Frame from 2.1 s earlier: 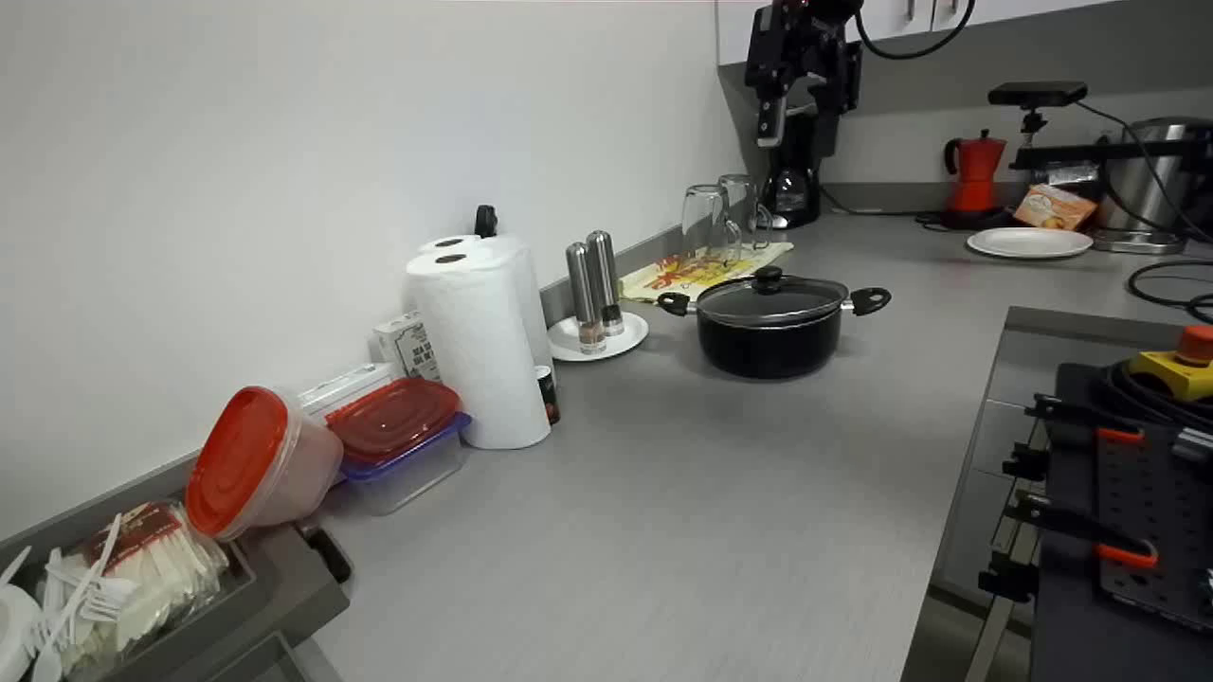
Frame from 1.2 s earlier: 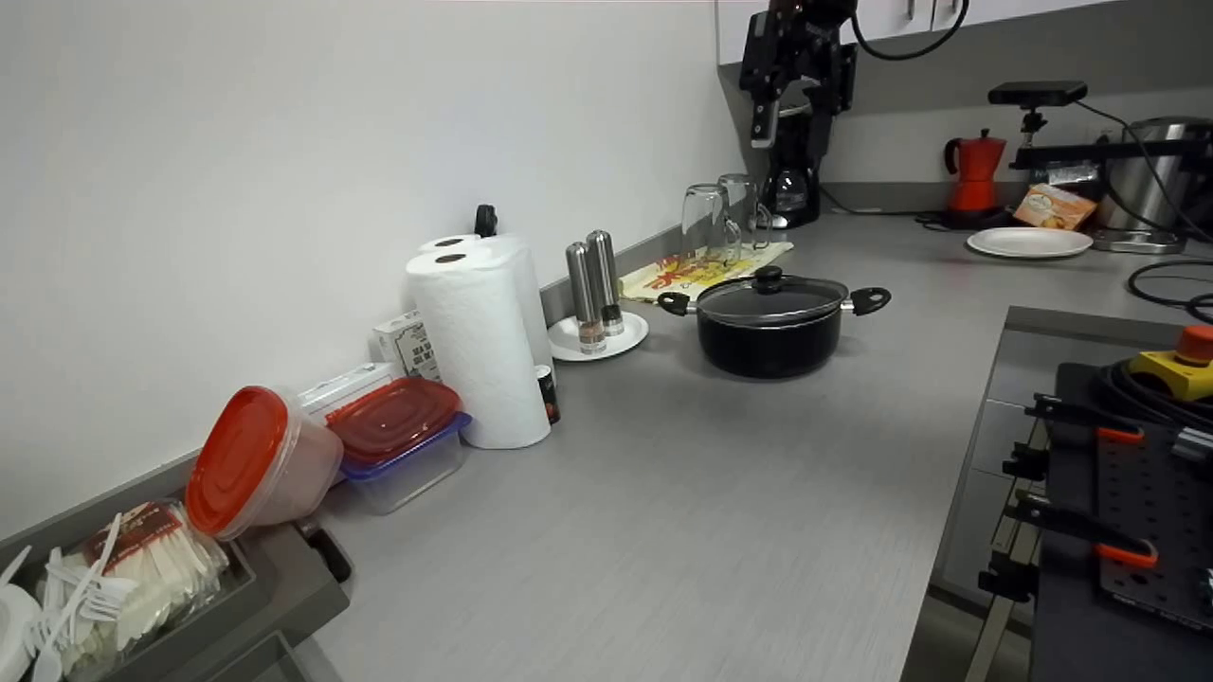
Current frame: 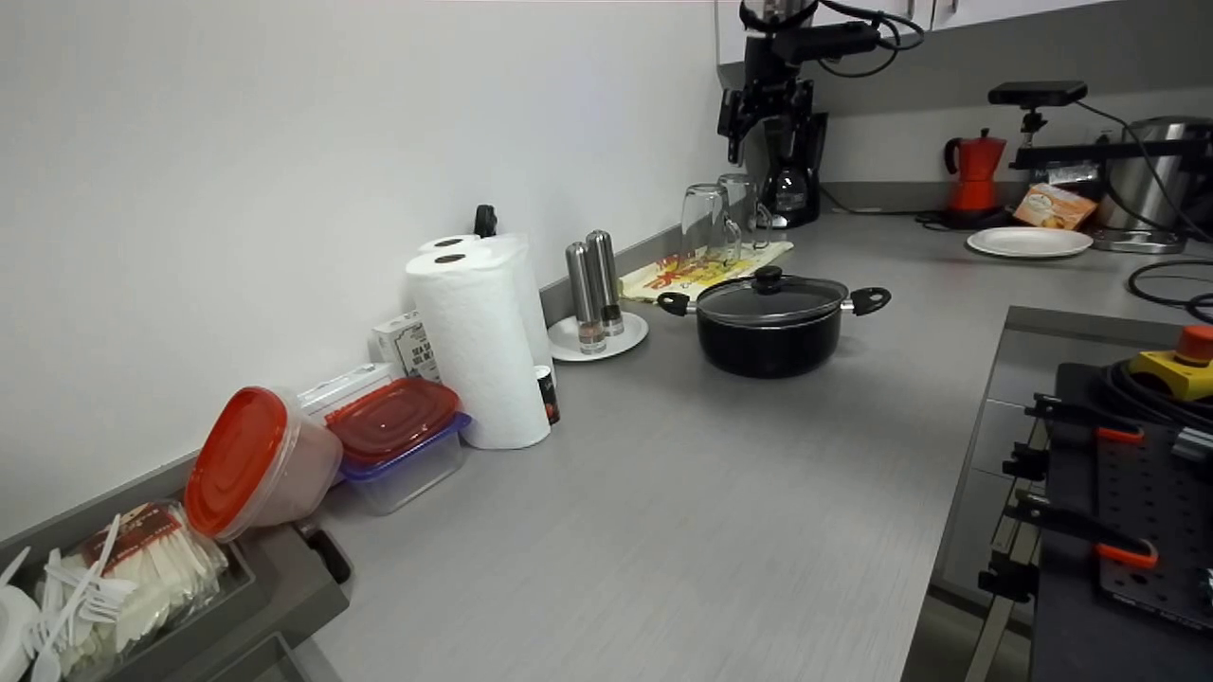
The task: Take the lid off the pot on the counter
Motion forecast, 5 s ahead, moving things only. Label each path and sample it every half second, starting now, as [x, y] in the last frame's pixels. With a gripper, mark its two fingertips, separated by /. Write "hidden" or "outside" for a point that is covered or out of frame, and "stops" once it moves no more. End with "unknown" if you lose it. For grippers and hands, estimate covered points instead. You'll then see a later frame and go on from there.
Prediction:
gripper: [784, 157]/[738, 167] [802, 189]/[756, 202] [808, 220]/[762, 236] [790, 239]/[746, 255] [776, 245]/[733, 262] [774, 245]/[731, 260] [783, 248]/[739, 264] [797, 254]/[752, 271] stops

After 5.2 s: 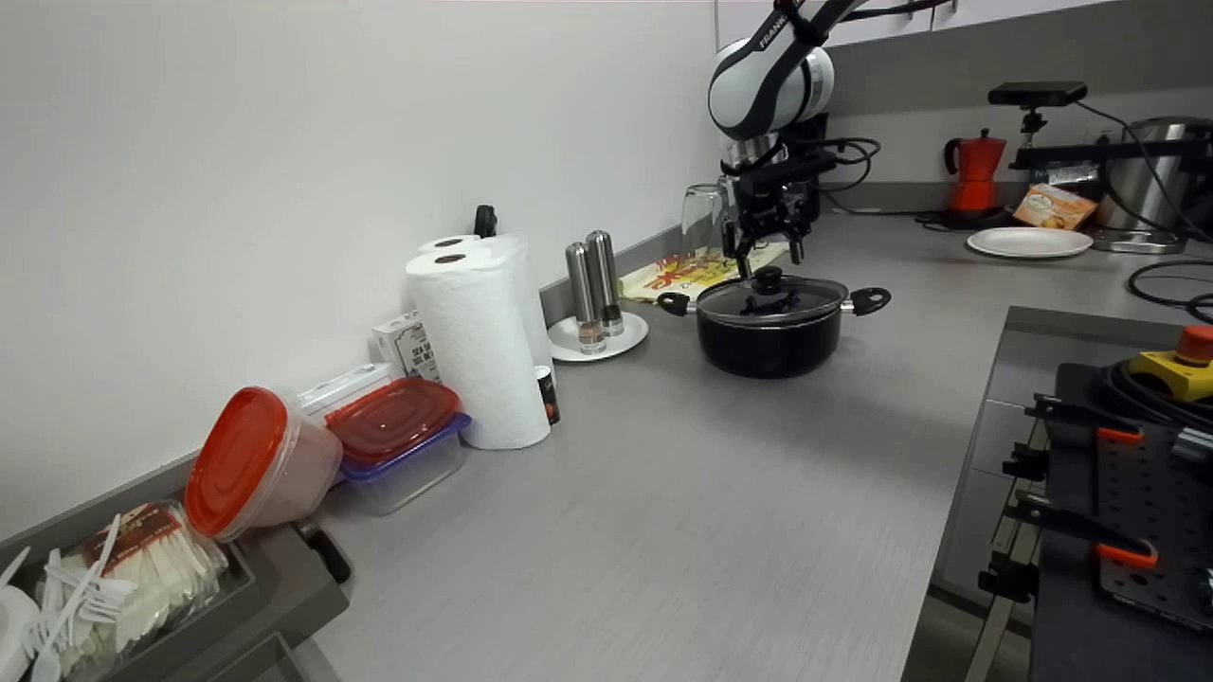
glass lid with black knob: [771, 297] [771, 297] [770, 297] [765, 297] [744, 289] [707, 274] [674, 305] [675, 403] [688, 522] [694, 561] [696, 572]
gripper: [798, 264]/[752, 280] [793, 276]/[753, 291] [780, 277]/[755, 286] [779, 277]/[755, 286] [750, 265]/[727, 274] [712, 245]/[689, 253] [676, 267]/[652, 274] [689, 357]/[667, 370] [687, 471]/[669, 497] [687, 513]/[675, 545] [687, 522]/[679, 557]

